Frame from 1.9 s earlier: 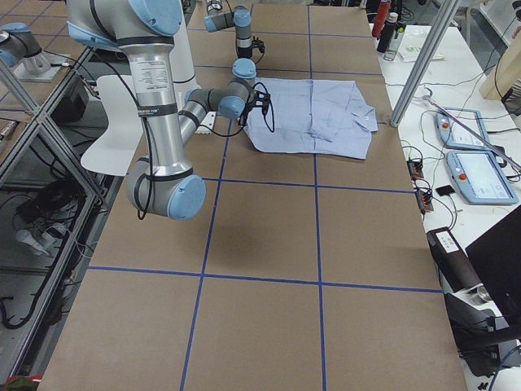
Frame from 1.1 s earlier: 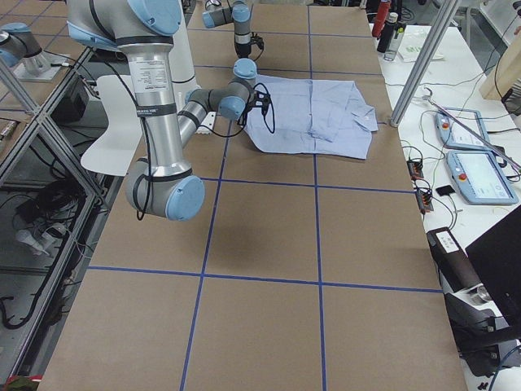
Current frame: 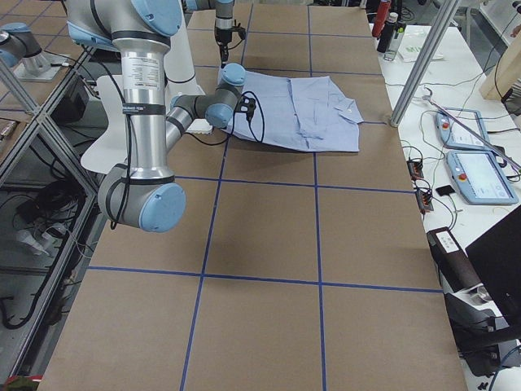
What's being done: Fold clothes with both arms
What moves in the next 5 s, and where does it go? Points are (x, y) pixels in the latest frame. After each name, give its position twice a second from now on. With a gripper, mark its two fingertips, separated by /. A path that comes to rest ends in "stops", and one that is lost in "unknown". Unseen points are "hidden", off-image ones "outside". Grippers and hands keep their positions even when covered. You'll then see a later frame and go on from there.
light blue shirt: (292, 113) (291, 114) (290, 115) (292, 115) (297, 115) (302, 114) (306, 113) (309, 112) stops
robot's left gripper: (225, 69)/(225, 69) (219, 69)/(219, 69) (228, 68)/(228, 68) (246, 68)/(246, 68) (257, 66)/(257, 66) (281, 67)/(281, 67) (301, 60)/(301, 60) (308, 58)/(308, 58) (309, 54)/(310, 54) (318, 57)/(318, 57) (326, 64)/(326, 64)
robot's right gripper: (224, 126)/(224, 126) (212, 132)/(212, 132) (227, 131)/(227, 131) (247, 135)/(247, 135) (268, 137)/(268, 137) (288, 130)/(288, 130) (308, 129)/(308, 129) (324, 125)/(324, 125) (331, 120)/(331, 120) (341, 121)/(341, 121) (348, 128)/(348, 128)

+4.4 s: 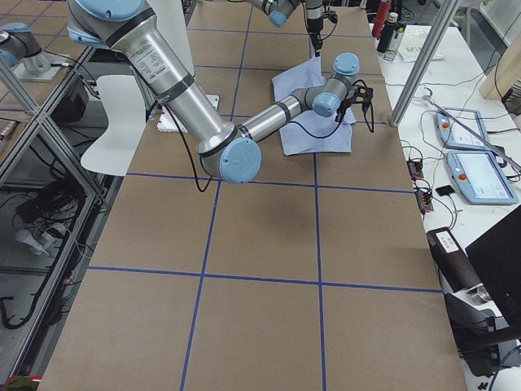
robot's left gripper: (317, 57)/(317, 57) (326, 64)/(326, 64) (327, 67)/(327, 68) (329, 68)/(329, 68) (329, 68)/(329, 68) (329, 63)/(332, 68) (331, 54)/(336, 60) stops
robot's right gripper: (340, 120)/(340, 120) (347, 127)/(347, 127) (350, 132)/(350, 132) (350, 134)/(350, 134) (350, 135)/(350, 135) (351, 132)/(348, 140) (341, 125)/(337, 142) (315, 132)/(311, 150) (300, 140)/(296, 157) (297, 144)/(295, 157) (296, 151)/(296, 151)

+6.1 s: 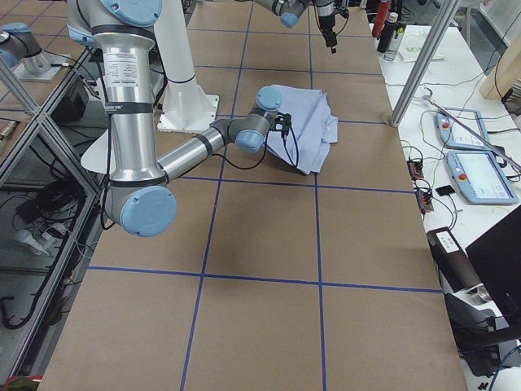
light blue shirt: (296, 128) (270, 136) (253, 141) stops
robot's left gripper: (329, 48)/(334, 54) (329, 47)/(334, 53) (329, 47)/(333, 52) (322, 48)/(325, 54) (291, 65)/(295, 69) (268, 81)/(274, 86) (256, 90)/(263, 96) (256, 92)/(263, 98) (255, 93)/(261, 99) (253, 95)/(258, 100) (254, 98)/(256, 100)
robot's right gripper: (257, 137)/(257, 138) (218, 137)/(218, 137) (191, 138)/(191, 138) (206, 130)/(203, 140) (252, 108)/(247, 128) (268, 103)/(264, 123) (269, 102)/(265, 123) (269, 103)/(265, 124) (270, 104)/(265, 125) stops

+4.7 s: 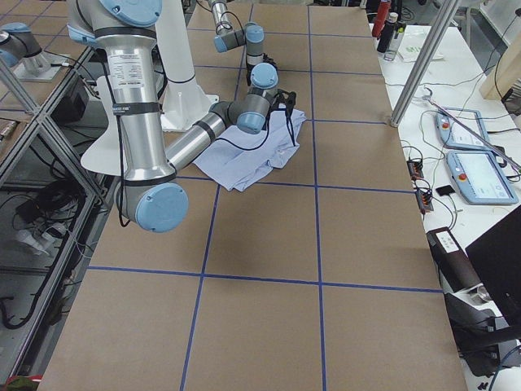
light blue shirt: (248, 143) (251, 141) (254, 139) (258, 137) (267, 134) (277, 130) (284, 128) stops
robot's left gripper: (253, 96)/(257, 100) (255, 98)/(255, 99) (256, 97)/(257, 97) (268, 93)/(268, 93) (288, 95)/(288, 95) (308, 95)/(308, 95) (325, 99)/(326, 99) (334, 100)/(334, 100) (334, 99)/(337, 100) (327, 85)/(335, 88) (312, 73)/(318, 74)
robot's right gripper: (271, 106)/(266, 127) (272, 108)/(267, 128) (273, 109)/(268, 129) (273, 109)/(268, 129) (274, 110)/(268, 130) (274, 110)/(268, 130) (275, 110)/(269, 131) (276, 111)/(271, 131) (278, 111)/(273, 131) (271, 114)/(267, 133) (265, 117)/(261, 135)

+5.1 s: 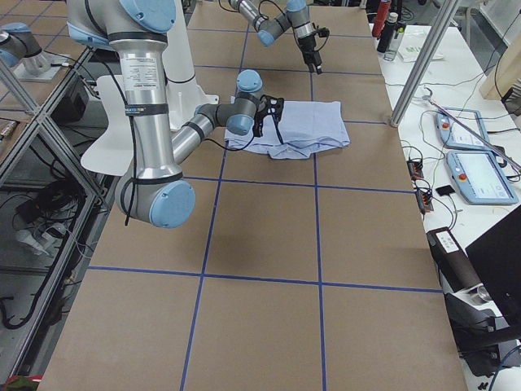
robot's right gripper: (263, 117)/(259, 135) (252, 115)/(248, 130) (247, 123)/(244, 137) (246, 131)/(243, 142) (244, 136)/(242, 143) (243, 139)/(243, 139) (244, 138)/(244, 138) (241, 138)/(241, 138) (240, 135)/(238, 143) stops

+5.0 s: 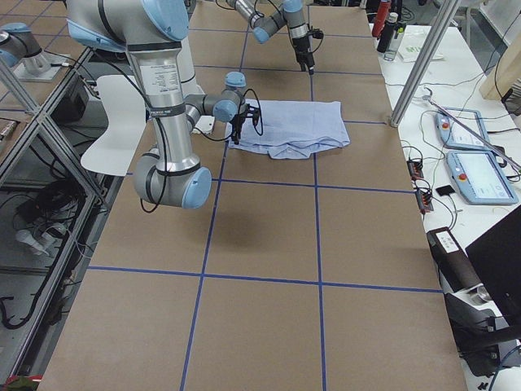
robot's left gripper: (305, 72)/(312, 75) (305, 72)/(312, 75) (305, 72)/(312, 75) (305, 72)/(312, 75) (305, 72)/(312, 75) (305, 72)/(312, 75) (285, 78)/(291, 80) (251, 92)/(257, 95) (234, 99)/(240, 103) (232, 100)/(237, 105) (228, 101)/(233, 107)
robot's right gripper: (239, 138)/(237, 145) (238, 142)/(238, 142) (238, 139)/(238, 139) (231, 140)/(231, 140) (226, 142)/(226, 144) (241, 121)/(238, 133) (255, 98)/(251, 114) stops

